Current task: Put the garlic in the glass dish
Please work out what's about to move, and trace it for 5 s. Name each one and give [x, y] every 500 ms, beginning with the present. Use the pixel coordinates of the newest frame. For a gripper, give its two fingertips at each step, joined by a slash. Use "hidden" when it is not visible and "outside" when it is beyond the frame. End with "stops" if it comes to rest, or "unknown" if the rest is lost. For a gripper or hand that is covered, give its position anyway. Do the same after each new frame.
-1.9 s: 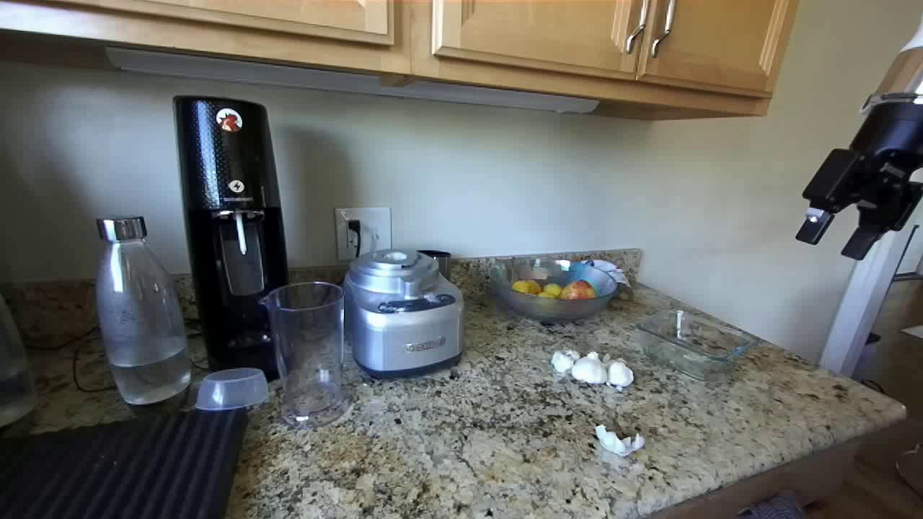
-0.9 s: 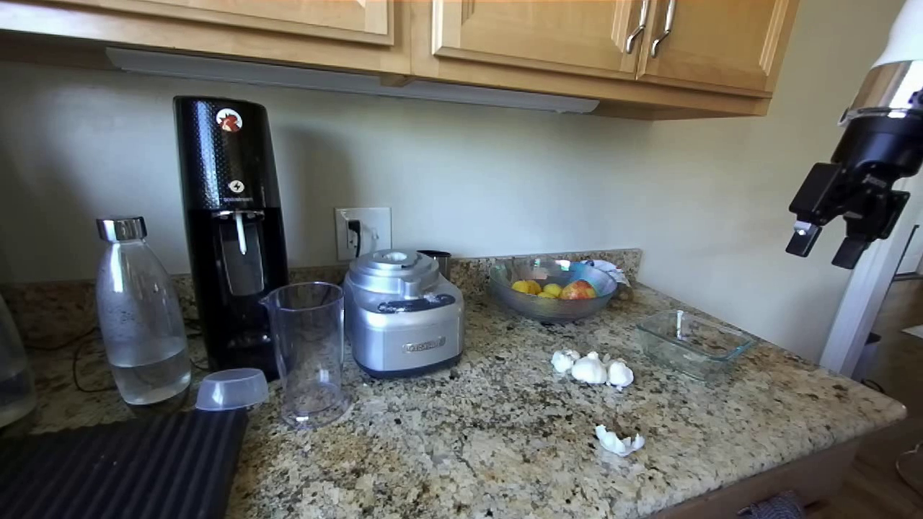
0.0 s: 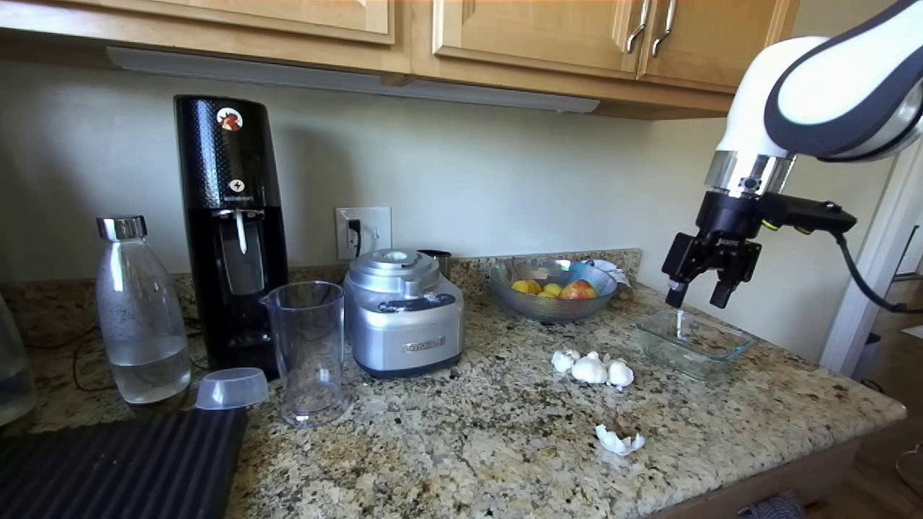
large white garlic bulb: [588, 371] [588, 371] [588, 371] [588, 371] [588, 371] [588, 371] [587, 364] [593, 335] [623, 304] [667, 307] [688, 324]
gripper: [715, 304]/[675, 304] [697, 315]/[658, 318] [680, 325]/[651, 336] [628, 335]/[615, 358] [598, 342]/[592, 367] [590, 357]/[586, 383] [586, 364]/[584, 382] [589, 337]/[581, 351] [620, 300]/[605, 309] [678, 306]/[655, 313] [702, 333]/[676, 338]

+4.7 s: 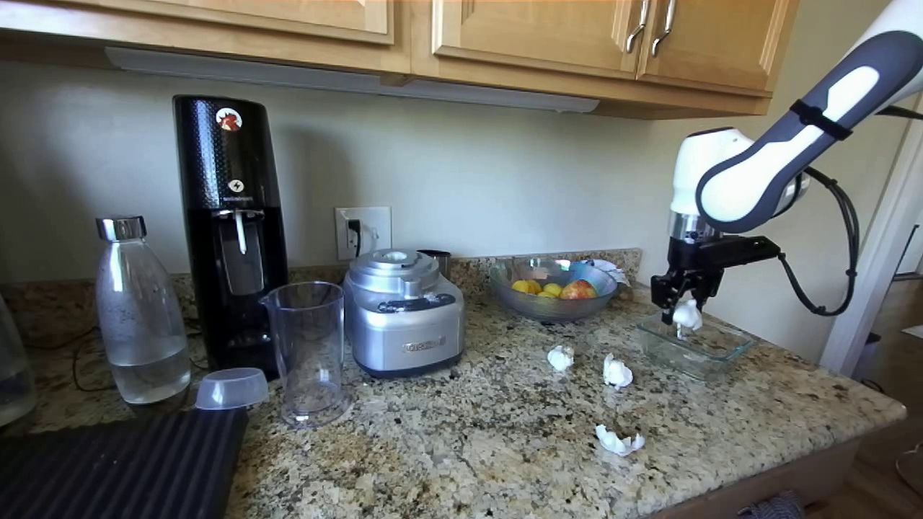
large white garlic bulb: [687, 314] [689, 333] [692, 351] [694, 363] stops
small white garlic bulb: [617, 373] [617, 373] [617, 373] [617, 373] [617, 373] [617, 373] [619, 373] [623, 372] [643, 349] [663, 325] [677, 315]
gripper: [693, 317]/[669, 323] [707, 343]/[680, 348] [697, 321]/[657, 328] [658, 309]/[619, 315] [639, 342]/[600, 349] [631, 365]/[593, 373] [629, 373]/[604, 378] [624, 374]/[608, 377] [635, 333]/[618, 335] [665, 294]/[647, 296] [691, 320]/[672, 321]

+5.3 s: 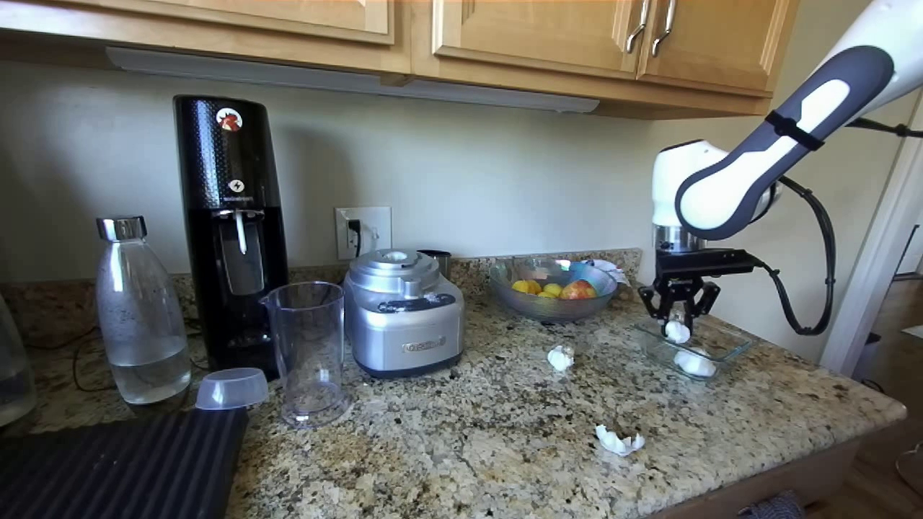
small white garlic bulb: [676, 332] [664, 349] stops
small white garlic bulb: [561, 358] [561, 358] [561, 358] [561, 358] [561, 358] [561, 358] [562, 357] [564, 349] [595, 307] [629, 305] [660, 320]
gripper: [687, 333]/[667, 334] [680, 313]/[639, 314] [648, 307]/[602, 307] [616, 332]/[573, 334] [589, 344]/[548, 346] [580, 353]/[542, 357] [576, 362]/[550, 365] [570, 357]/[551, 359] [600, 313]/[580, 314] [659, 301]/[638, 301] [695, 329]/[672, 329]

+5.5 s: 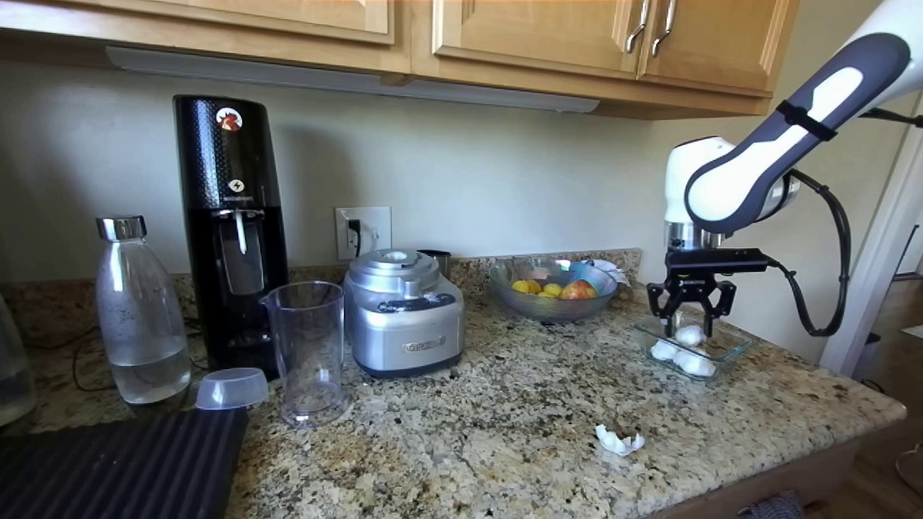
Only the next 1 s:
small white garlic bulb: [689, 334] [685, 338] [711, 352]
gripper: [706, 335]/[671, 335] [695, 316]/[645, 316] [672, 308]/[625, 308]

